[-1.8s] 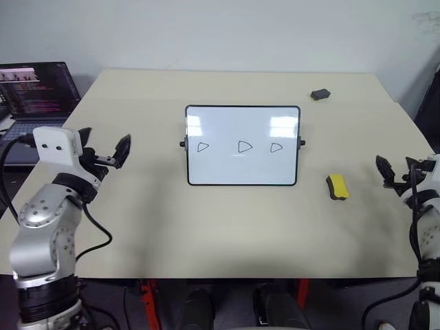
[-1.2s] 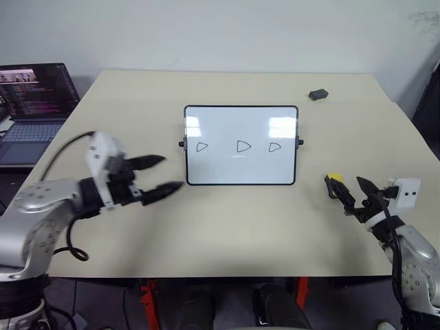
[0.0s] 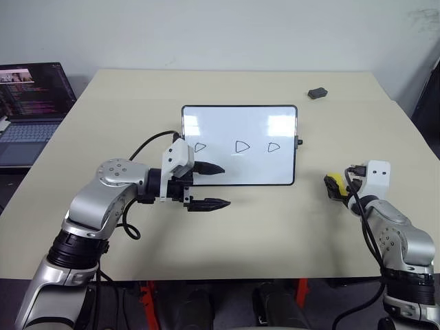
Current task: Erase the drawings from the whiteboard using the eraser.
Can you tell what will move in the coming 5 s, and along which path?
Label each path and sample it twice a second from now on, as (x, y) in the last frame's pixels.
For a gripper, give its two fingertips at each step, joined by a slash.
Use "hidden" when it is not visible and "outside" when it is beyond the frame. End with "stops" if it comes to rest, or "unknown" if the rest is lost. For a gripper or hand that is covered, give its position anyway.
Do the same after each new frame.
yellow and black eraser: (335, 186) (335, 186) (340, 186) (333, 187) (307, 135) (280, 136) (265, 164) (275, 157) (278, 156) (281, 143) (267, 167)
left gripper: (230, 203)/(225, 171) (225, 207)/(220, 176) (224, 207)/(219, 177) (226, 188)/(212, 162) (223, 184)/(206, 159) (225, 179)/(208, 154) (225, 181)/(209, 155) (225, 183)/(208, 157) stops
right gripper: (324, 177)/(353, 178) (322, 174)/(351, 176) (329, 176)/(346, 175) (321, 179)/(340, 177) (292, 130)/(310, 124) (269, 131)/(285, 125) (255, 162)/(269, 153) (264, 155)/(278, 147) (267, 154)/(281, 146) (271, 140)/(285, 132) (257, 165)/(270, 156)

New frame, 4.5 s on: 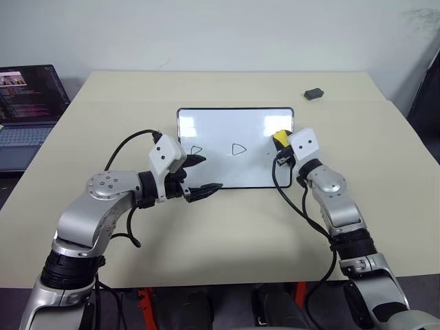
yellow and black eraser: (283, 140) (267, 169) (277, 139) (267, 160) (282, 167) (268, 154) (256, 163) (244, 173) (258, 148) (251, 161) (250, 145)
left gripper: (223, 184)/(206, 159) (223, 185)/(206, 159) (222, 184)/(205, 159) (221, 185)/(204, 159) (212, 177)/(190, 157) (206, 181)/(184, 161) stops
right gripper: (272, 137)/(287, 130) (256, 167)/(269, 159) (267, 136)/(281, 128) (256, 157)/(268, 149) (270, 163)/(283, 156) (254, 150)/(267, 142) (243, 159)/(255, 151) (232, 170)/(243, 161) (246, 145)/(259, 137) (240, 159)/(251, 150) (240, 144)/(252, 134)

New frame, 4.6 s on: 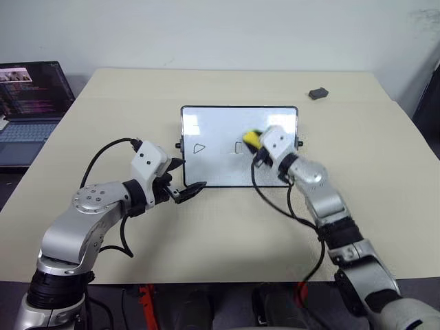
yellow and black eraser: (254, 142) (249, 146) (245, 151) (257, 143) (264, 150) (272, 157) (267, 170) (225, 145) (208, 149) (204, 153) (200, 146)
left gripper: (207, 182)/(185, 161) (207, 183)/(185, 162) (207, 184)/(186, 162) (201, 180)/(179, 161) (195, 176)/(170, 160) (188, 171)/(161, 158) (174, 172)/(146, 163) (176, 179)/(148, 167) (182, 183)/(156, 168) (185, 185)/(161, 169) (187, 185)/(162, 170)
right gripper: (243, 140)/(256, 131) (239, 146)/(251, 136) (234, 151)/(245, 141) (246, 142)/(257, 132) (251, 147)/(264, 138) (257, 153)/(270, 145) (252, 166)/(264, 157) (214, 145)/(223, 133) (198, 152)/(205, 139) (194, 156)/(200, 142) (189, 149)/(196, 136)

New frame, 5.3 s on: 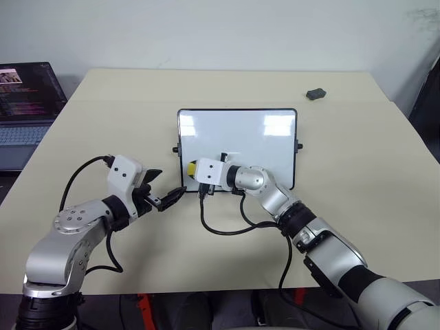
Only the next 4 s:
yellow and black eraser: (198, 171) (202, 139) (202, 148) (261, 157) (313, 182) (333, 198) (334, 202) stops
left gripper: (187, 186)/(162, 171) (189, 189)/(165, 172) (193, 187)/(170, 171) (209, 185)/(188, 164) (242, 206)/(231, 175) (262, 221)/(258, 185) (257, 213)/(249, 181) (189, 177)/(163, 163) (133, 160)/(96, 162)
right gripper: (188, 175)/(192, 161) (192, 141)/(199, 129) (193, 150)/(200, 137) (247, 155)/(260, 145) (300, 176)/(318, 171) (322, 189)/(340, 185) (314, 179)/(338, 176) (347, 163)/(377, 164) (384, 160)/(415, 166)

